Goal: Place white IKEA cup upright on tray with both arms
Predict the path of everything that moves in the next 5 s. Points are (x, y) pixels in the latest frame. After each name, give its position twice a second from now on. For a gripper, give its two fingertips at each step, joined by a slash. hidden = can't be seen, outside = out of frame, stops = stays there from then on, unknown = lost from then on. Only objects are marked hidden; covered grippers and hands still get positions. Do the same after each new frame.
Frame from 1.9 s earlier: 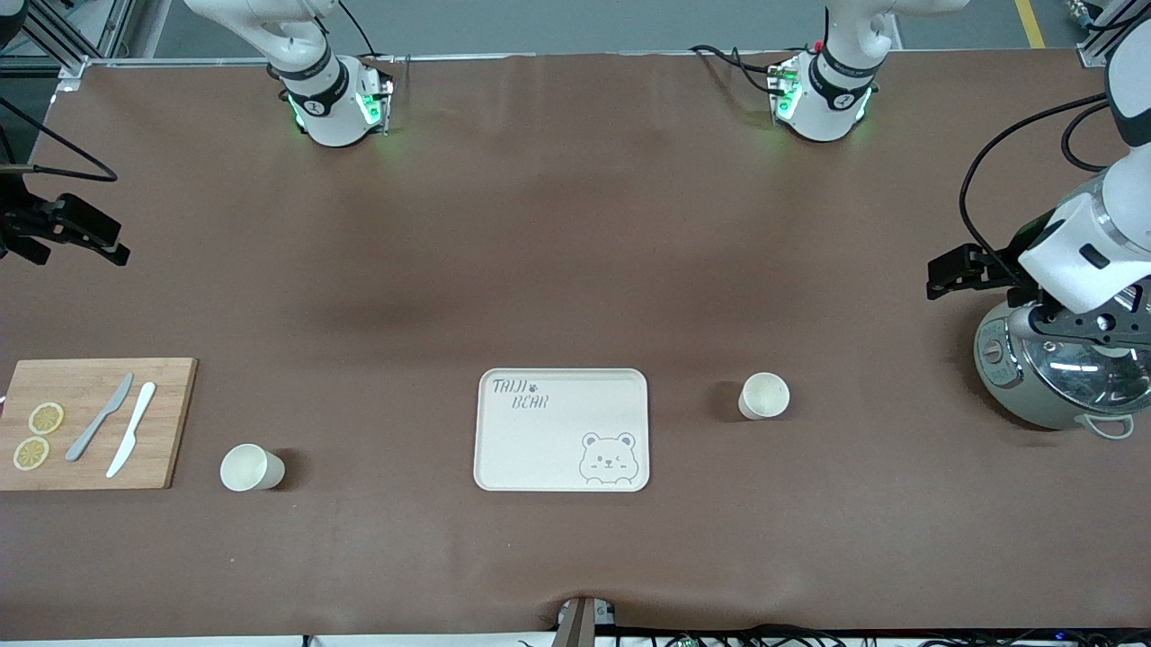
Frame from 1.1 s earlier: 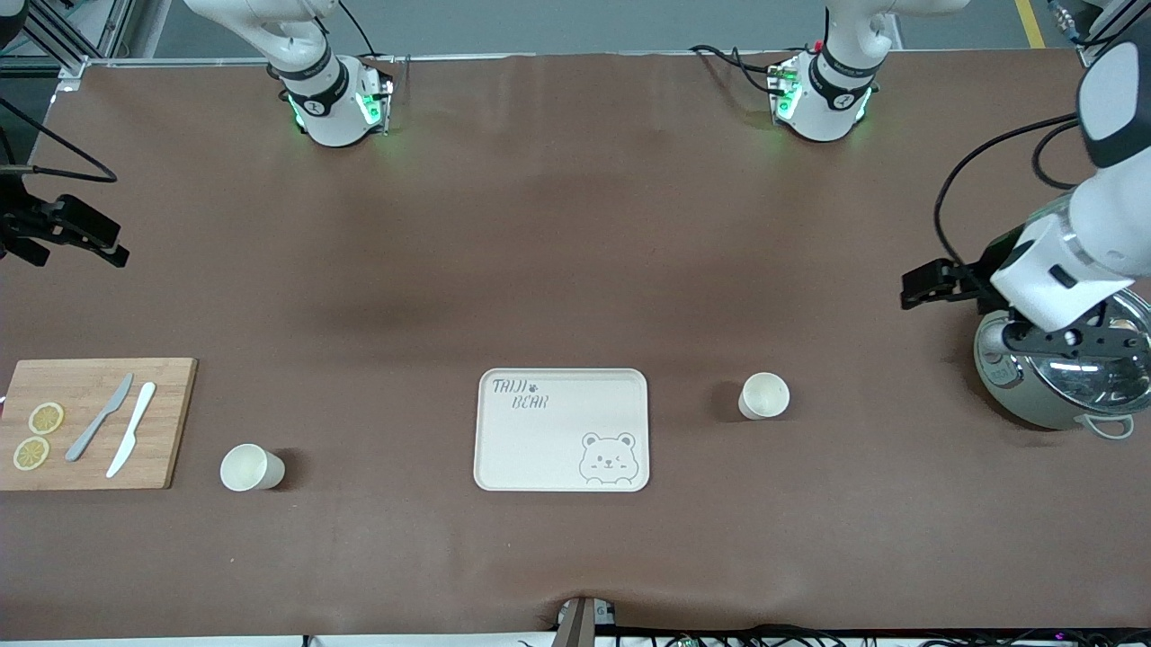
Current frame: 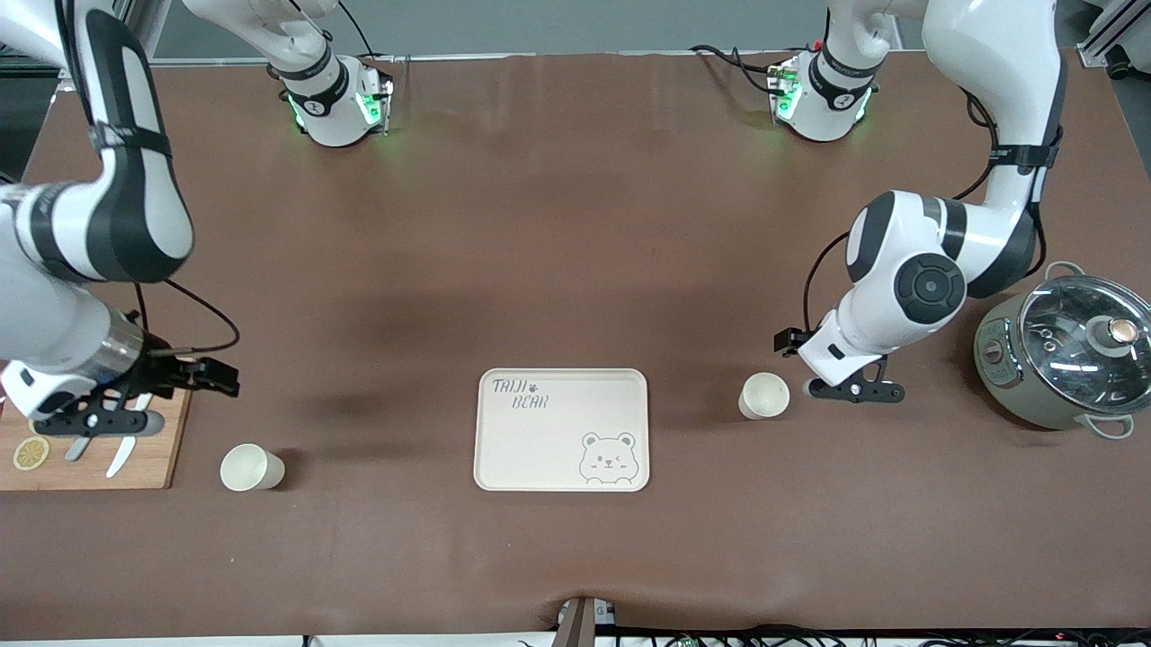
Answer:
white cup: (252, 467) (252, 467) (252, 467) (251, 470) (251, 474) (250, 480) (288, 474) (354, 465) (419, 453) (491, 431) (504, 422)
white cup: (763, 395) (763, 395) (763, 395) (763, 395) (763, 395) (763, 395) (763, 395) (763, 395) (763, 395) (754, 399) (710, 401)
robot's left gripper: (786, 352)/(840, 355) (789, 359)/(841, 365) (787, 362)/(838, 369) (776, 387)/(828, 396) (764, 415)/(816, 424) (755, 406)/(806, 419) (770, 394)/(820, 409) (760, 394)/(809, 409) (764, 398)/(792, 406) (767, 408)/(769, 408) (724, 408)/(726, 409)
robot's right gripper: (173, 392)/(233, 390) (207, 441)/(263, 439) (232, 466)/(284, 464) (249, 466)/(295, 464) (264, 473)/(271, 473) (264, 487)/(265, 487) (303, 478)/(304, 478) (370, 469)/(371, 469) (434, 460)/(435, 460) (505, 440)/(507, 440) (517, 426)/(519, 426)

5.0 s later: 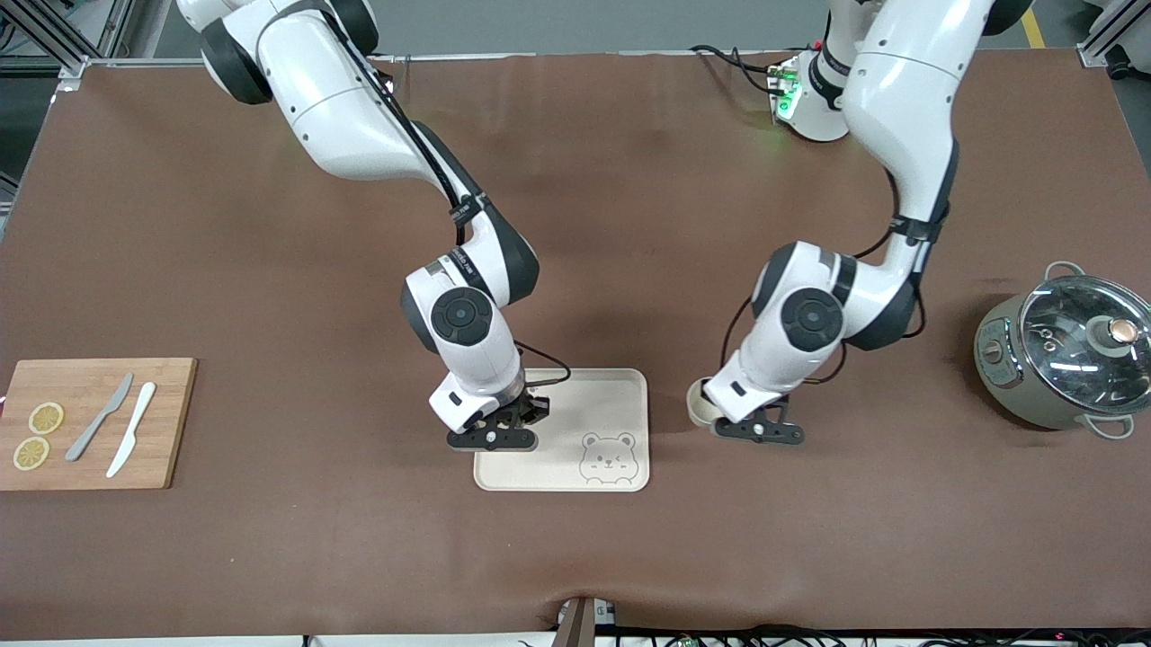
white cup: (710, 401) (665, 401) (623, 408) (611, 414) stops
robot's left gripper: (724, 408)/(726, 409) (678, 403)/(680, 403) (642, 410)/(644, 410) (627, 414)/(629, 414) (625, 417)/(626, 417) (605, 420)/(629, 415) (635, 423)/(685, 414) (797, 439)/(853, 445) (872, 427)/(932, 434) (933, 339)/(1004, 348) (933, 307)/(1004, 316)
robot's right gripper: (517, 426)/(519, 426) (507, 425)/(526, 425) (493, 429)/(528, 430) (438, 441)/(491, 448) (366, 452)/(420, 462) (280, 458)/(336, 474) (176, 434)/(236, 448) (93, 400)/(158, 411) (55, 346)/(125, 355) (53, 298)/(123, 306) (69, 288)/(138, 293)

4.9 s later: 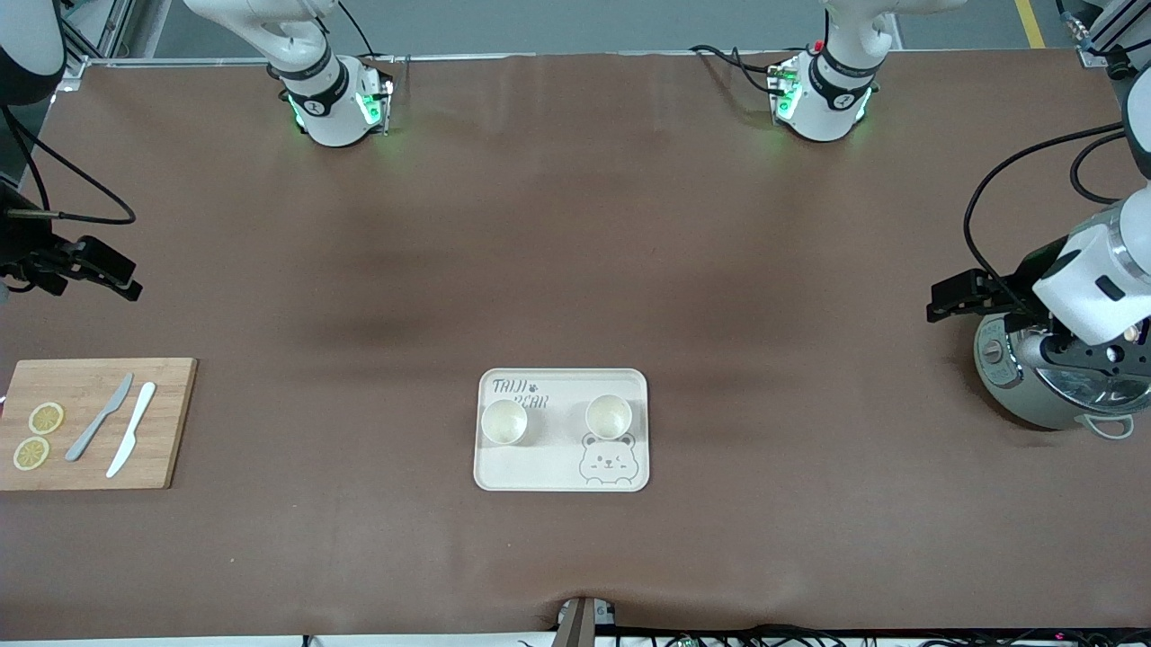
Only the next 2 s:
robot's left gripper: (931, 315)/(1003, 324) (944, 267)/(1023, 276) (923, 257)/(1003, 270) (919, 250)/(999, 262) (911, 257)/(988, 269)
robot's right gripper: (68, 290)/(137, 295) (71, 279)/(140, 283) (63, 251)/(136, 253) (53, 249)/(127, 252) (54, 246)/(127, 249)

